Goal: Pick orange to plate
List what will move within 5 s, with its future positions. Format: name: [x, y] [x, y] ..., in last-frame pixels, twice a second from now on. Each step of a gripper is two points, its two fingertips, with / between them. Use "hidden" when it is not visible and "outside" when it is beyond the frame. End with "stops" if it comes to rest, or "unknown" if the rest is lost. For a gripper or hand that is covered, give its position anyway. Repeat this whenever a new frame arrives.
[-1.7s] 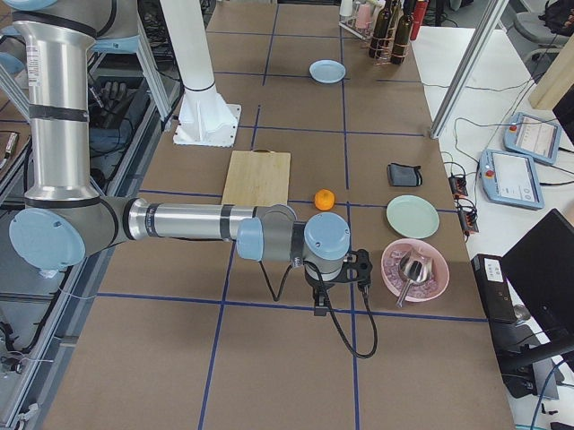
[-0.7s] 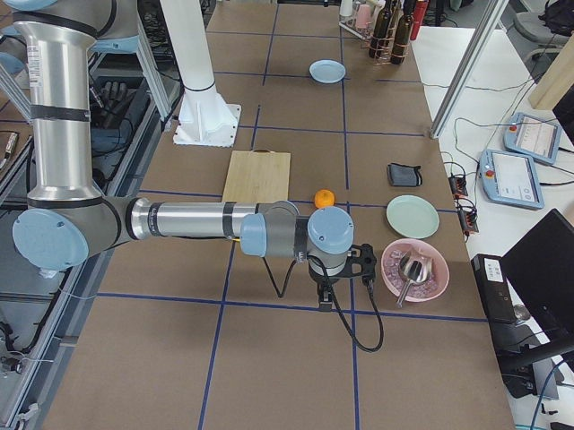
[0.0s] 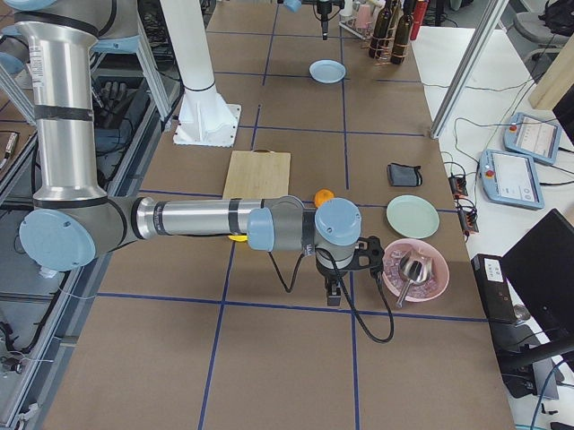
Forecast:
light blue plate: [327, 71] [327, 71] [327, 71] [327, 71] [327, 71] [330, 66] [334, 60] [339, 53] [334, 79] [326, 103] [319, 117]
robot's left gripper: [323, 32]/[323, 39] [322, 50]/[323, 57] [323, 56]/[324, 62] [322, 59]/[323, 64] [321, 61]/[322, 65] [321, 63]/[321, 65] [324, 51]/[324, 52] [333, 41]/[333, 41] [327, 71]/[328, 71] [309, 105]/[309, 105] [305, 112]/[306, 112]
robot's right gripper: [329, 264]/[331, 297] [330, 264]/[332, 297] [331, 263]/[333, 296] [331, 263]/[333, 296] [331, 263]/[333, 296] [331, 263]/[333, 296] [332, 260]/[334, 293] [333, 259]/[336, 292] [333, 258]/[336, 291] [334, 251]/[337, 284] [335, 243]/[339, 275]

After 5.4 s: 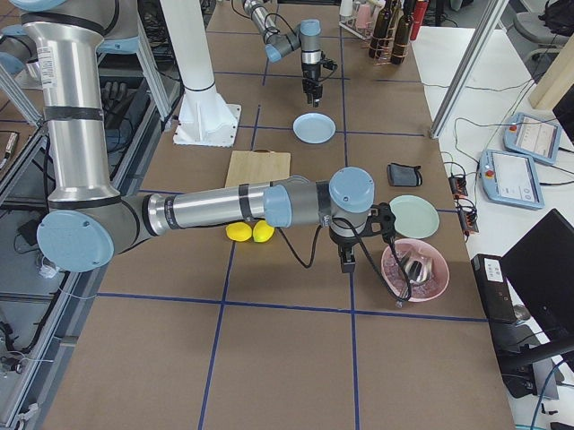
orange: [324, 200] [324, 200] [324, 200] [324, 200] [324, 200] [324, 199] [325, 195] [326, 164] [325, 143] [322, 136] [318, 129]
robot's left gripper: [310, 101]/[316, 105] [316, 77]/[322, 84] [328, 44]/[332, 52] [336, 25]/[338, 34] [336, 21]/[338, 31] [336, 21]/[337, 31] [336, 22]/[337, 31] [335, 22]/[336, 31] [335, 12]/[333, 22] [331, 4]/[328, 14] [331, 4]/[328, 15]
robot's right gripper: [342, 228]/[346, 259] [340, 184]/[342, 209] [331, 176]/[332, 196] [323, 181]/[326, 200] [321, 188]/[324, 206] [322, 190]/[326, 208] [324, 189]/[327, 205] [328, 163]/[330, 177] [323, 134]/[325, 146] [319, 121]/[320, 132] [318, 120]/[318, 130]

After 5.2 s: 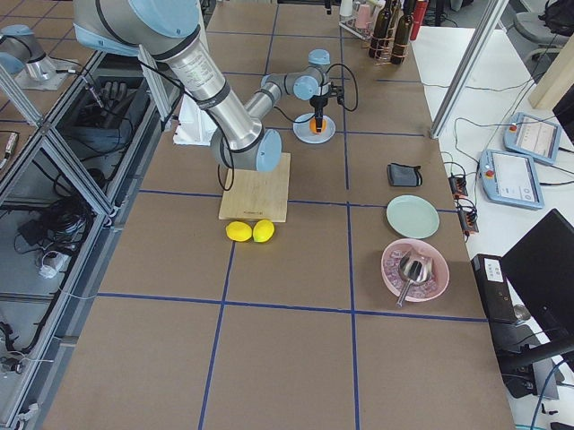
robot's left gripper: [331, 4]/[328, 15] [331, 5]/[328, 15] [329, 4]/[326, 14] outside/[323, 6] outside outside stops
robot's right gripper: [318, 121]/[318, 132] [317, 115]/[317, 128] [327, 103]/[327, 117] [340, 127]/[343, 145] [347, 175]/[355, 197] [347, 232]/[357, 260] [337, 264]/[343, 296] [332, 280]/[338, 313] [332, 281]/[337, 315] [332, 278]/[334, 312] [328, 279]/[330, 313]

